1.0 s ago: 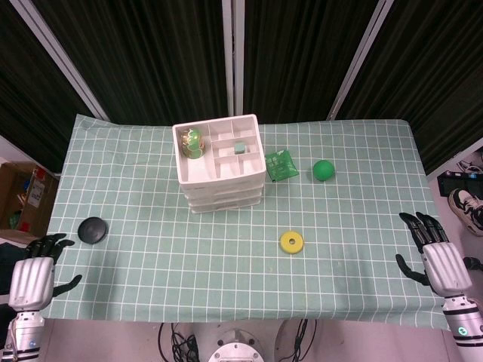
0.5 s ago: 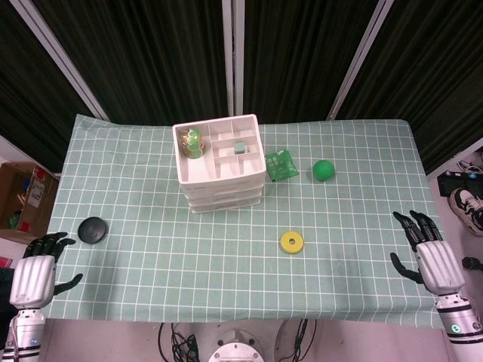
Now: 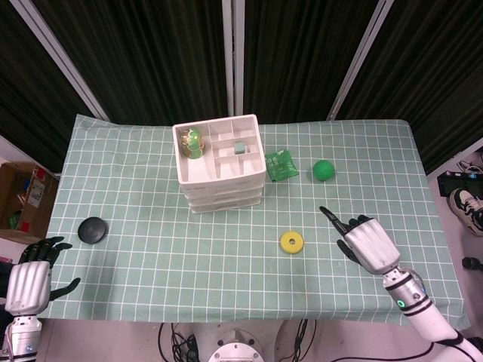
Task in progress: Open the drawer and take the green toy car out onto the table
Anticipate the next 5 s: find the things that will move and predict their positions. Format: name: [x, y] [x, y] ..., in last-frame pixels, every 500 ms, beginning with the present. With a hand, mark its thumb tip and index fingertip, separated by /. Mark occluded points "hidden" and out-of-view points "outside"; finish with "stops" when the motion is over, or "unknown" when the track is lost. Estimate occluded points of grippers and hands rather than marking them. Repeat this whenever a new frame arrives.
clear plastic drawer: [221, 166] [221, 166] [221, 165] [221, 164] [227, 167] [229, 172] [229, 172] [229, 172] [230, 176] [236, 193] [243, 203]
left robot hand: [79, 279]/[72, 246] [75, 280]/[66, 247] [72, 280]/[63, 248] [70, 281]/[60, 249] stops
right robot hand: [338, 241]/[320, 207] [266, 228]/[251, 203] [243, 213]/[233, 192] [242, 206]/[236, 186] [246, 207]/[246, 188] [252, 219]/[248, 200] [256, 219]/[241, 194] [258, 204]/[243, 183] [259, 204]/[248, 188] [270, 218]/[259, 201] [278, 230]/[268, 213]

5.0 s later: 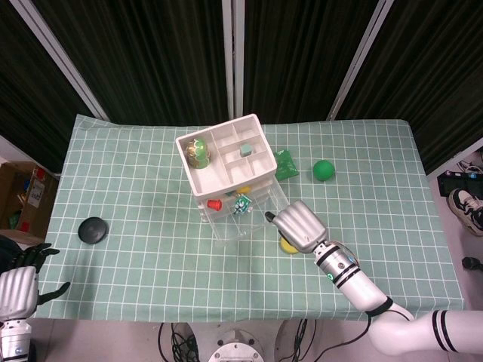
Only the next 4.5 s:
green toy car: [242, 204] [241, 204] [241, 205] hidden [249, 200] [252, 238] [246, 269] [242, 273] stops
left robot hand: [69, 283]/[60, 251] [69, 284]/[59, 253] [66, 287]/[55, 256] [65, 288]/[54, 257] [66, 286]/[55, 254] [68, 285]/[58, 253] [67, 287]/[56, 255] [68, 287]/[57, 255] [72, 283]/[62, 250] [77, 278]/[69, 246]
right robot hand: [278, 230]/[268, 213] [276, 219]/[259, 200] [238, 210]/[230, 197] [237, 210]/[230, 197] [243, 210]/[236, 194] [250, 248]/[242, 232] [243, 278]/[235, 268] [247, 276]/[236, 264] [304, 258]/[283, 233] [379, 251]/[373, 211]

